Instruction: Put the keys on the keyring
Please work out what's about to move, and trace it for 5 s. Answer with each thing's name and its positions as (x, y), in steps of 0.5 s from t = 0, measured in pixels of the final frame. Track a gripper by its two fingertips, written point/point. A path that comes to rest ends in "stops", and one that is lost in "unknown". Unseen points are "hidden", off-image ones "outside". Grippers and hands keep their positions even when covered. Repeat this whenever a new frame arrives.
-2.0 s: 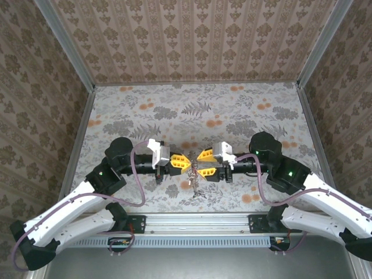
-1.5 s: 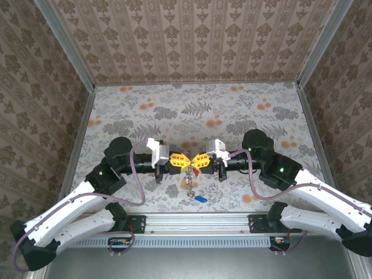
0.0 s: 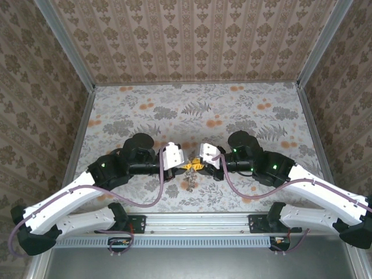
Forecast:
key with blue tag: (189, 190) (203, 198) (191, 208) (196, 192) (197, 196) (192, 202) (197, 204) (191, 198) (184, 192) (188, 194) (188, 195)
key with yellow tag: (187, 179) (192, 181) (187, 181) (191, 177) (191, 180) (186, 186) (187, 189) (186, 183) (185, 177) (186, 180) (187, 182)
robot's left gripper: (190, 165)/(190, 165) (191, 168)/(191, 168) (194, 167)/(194, 167) (193, 160)/(194, 167) (192, 164)/(192, 164) (191, 167)/(191, 168) (193, 169)/(193, 169) (193, 164)/(193, 167) (190, 156)/(191, 162) (192, 160)/(193, 166) (193, 161)/(194, 167)
robot's right gripper: (192, 166)/(193, 164) (192, 170)/(192, 167) (194, 169)/(194, 168) (193, 162)/(193, 161) (193, 164)/(194, 163) (192, 175)/(192, 168) (193, 173)/(193, 169) (194, 168)/(194, 167) stops

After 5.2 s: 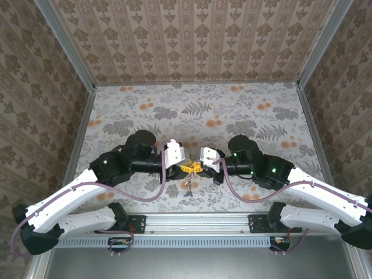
large metal keyring disc: (191, 173) (191, 177) (190, 177) (190, 177) (191, 177) (190, 175) (192, 177) (190, 178) (189, 179) (194, 173) (184, 165)
key with blue tag: (188, 195) (197, 201) (196, 196) (193, 198) (191, 200) (188, 200) (191, 199) (189, 200) (188, 202) (198, 203) (187, 183)
key with red tag: (192, 173) (192, 172) (191, 174) (191, 174) (192, 174) (192, 173) (193, 174) (193, 174) (192, 174) (193, 166) (187, 160)
key with yellow tag: (187, 182) (190, 184) (191, 185) (188, 184) (186, 184) (186, 184) (189, 186) (189, 186) (189, 185) (191, 183) (184, 171)
robot's left gripper: (191, 164)/(192, 170) (191, 168)/(191, 168) (191, 169)/(191, 169) (193, 169)/(193, 169) (191, 165)/(191, 169) (191, 167)/(191, 170) (191, 170)/(191, 170) (193, 171)/(193, 171) (194, 169)/(194, 169) (191, 166)/(191, 166) (181, 155)/(181, 155)
robot's right gripper: (192, 168)/(192, 168) (192, 169)/(192, 168) (193, 171)/(193, 168) (193, 171)/(193, 170) (193, 171)/(193, 170) (192, 170)/(192, 170) (193, 173)/(194, 167) (194, 172)/(194, 168) (194, 173)/(194, 166) (195, 171)/(197, 161) (203, 161)/(214, 145)

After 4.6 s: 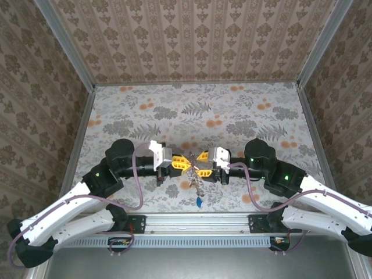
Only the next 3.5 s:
large metal keyring disc: (195, 174) (182, 163) (182, 155) (184, 150) (186, 146) stops
key with blue tag: (199, 201) (184, 178) (189, 171) (190, 169) stops
key with red tag: (193, 167) (185, 159) hidden hidden hidden hidden hidden hidden
key with yellow tag: (191, 183) (182, 169) hidden hidden (190, 141) stops
robot's left gripper: (190, 165)/(190, 165) (181, 154)/(181, 154) (179, 145)/(179, 145) (191, 129)/(191, 129) (193, 131)/(196, 133) (170, 127)/(186, 135) (121, 141)/(144, 142) (113, 137)/(135, 137)
robot's right gripper: (196, 171)/(197, 160) (204, 160)/(215, 144) (215, 150)/(232, 135) (220, 149)/(239, 136) (222, 148)/(241, 137) (230, 142)/(251, 134) (250, 133)/(271, 134) (248, 132)/(268, 131)

